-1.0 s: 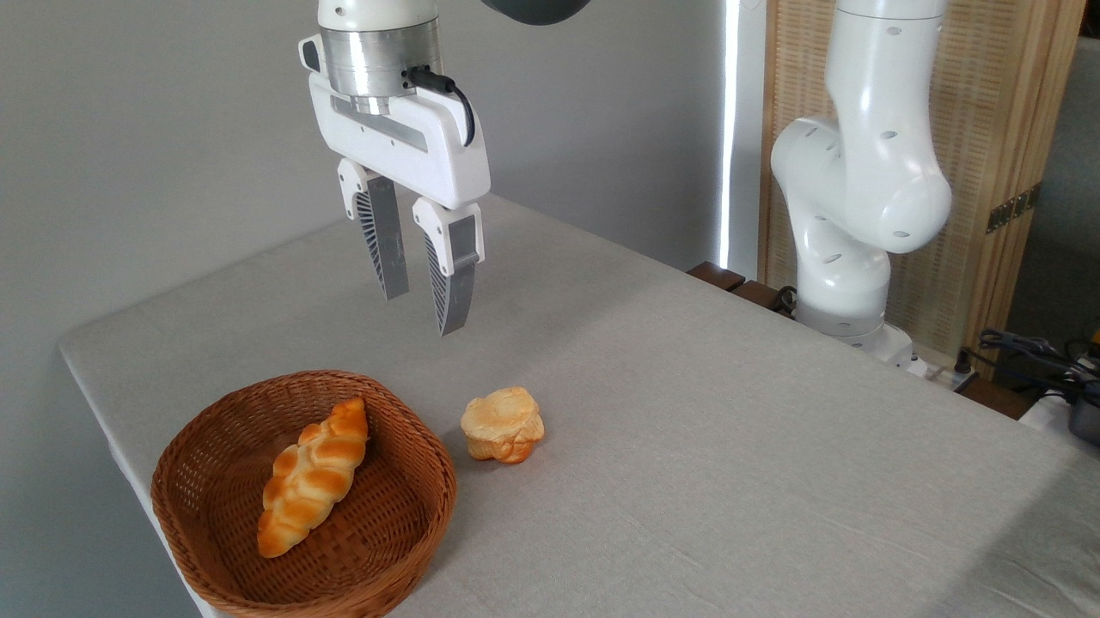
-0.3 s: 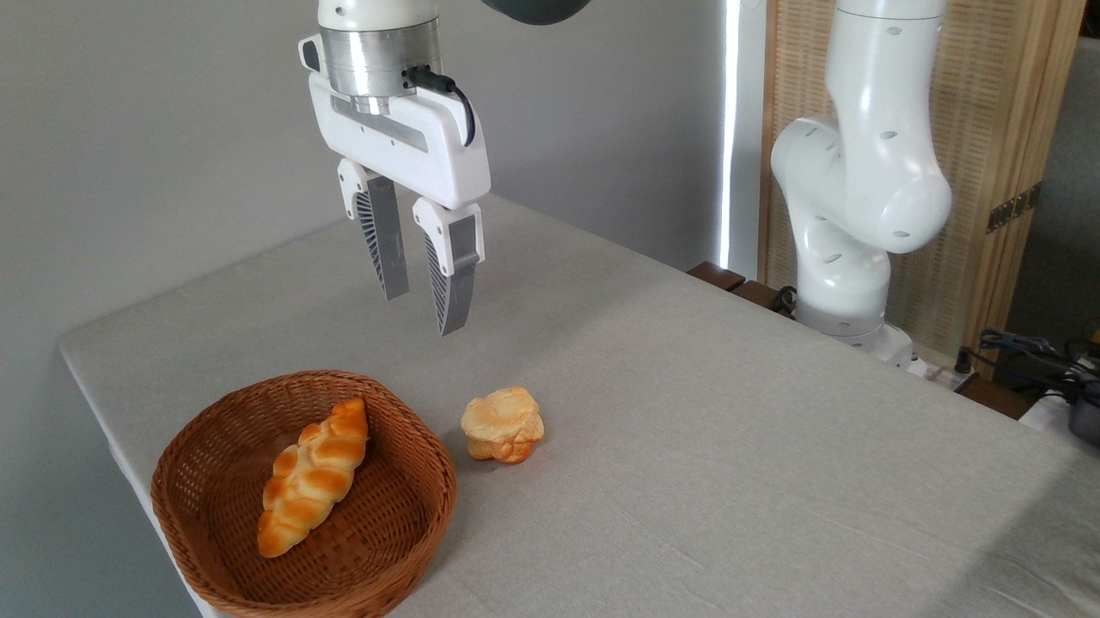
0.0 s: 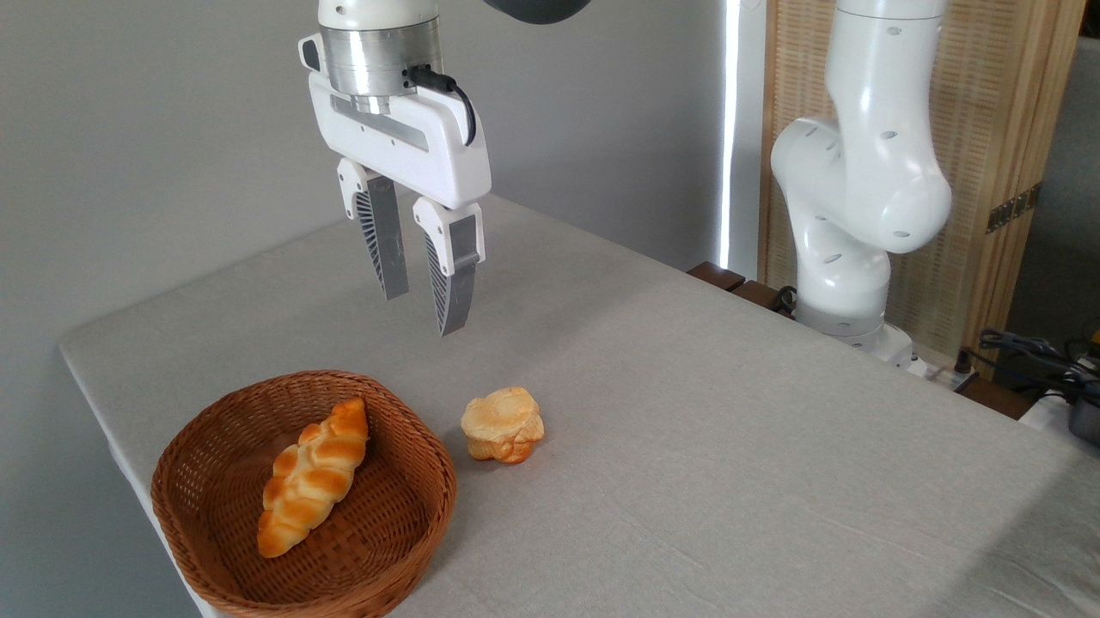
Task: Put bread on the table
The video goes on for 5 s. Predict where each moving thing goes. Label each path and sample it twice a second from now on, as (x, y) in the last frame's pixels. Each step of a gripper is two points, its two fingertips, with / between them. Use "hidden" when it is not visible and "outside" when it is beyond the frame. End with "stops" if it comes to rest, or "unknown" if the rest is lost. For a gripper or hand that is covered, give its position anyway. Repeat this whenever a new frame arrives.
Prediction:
robot gripper: (395, 297)/(450, 331) (395, 297)/(450, 331) (395, 297)/(450, 331) (395, 297)/(450, 331) (395, 297)/(450, 332) (395, 298)/(450, 333) (391, 304)/(446, 340) (366, 337)/(425, 370) (330, 386)/(394, 415) (293, 435)/(364, 460) (288, 446)/(351, 467)

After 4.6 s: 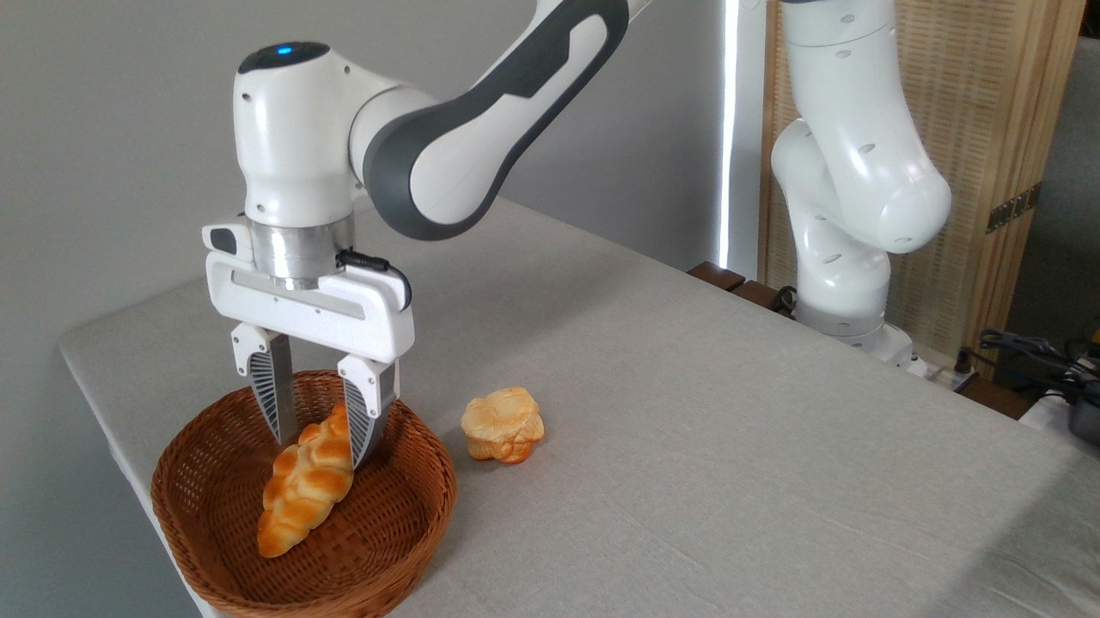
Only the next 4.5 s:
braided bread loaf: (313, 477) (311, 477) (310, 477) (303, 448) (293, 399) (394, 350) (450, 334) (486, 360) (493, 367) (493, 367)
robot gripper: (285, 445)/(357, 469) (289, 447)/(350, 467) (293, 449)/(342, 466) (291, 419)/(333, 435) (283, 367)/(326, 384) (382, 319)/(417, 339) (439, 308)/(468, 327) (441, 303)/(481, 332) (424, 297)/(472, 331) (403, 291)/(458, 327)

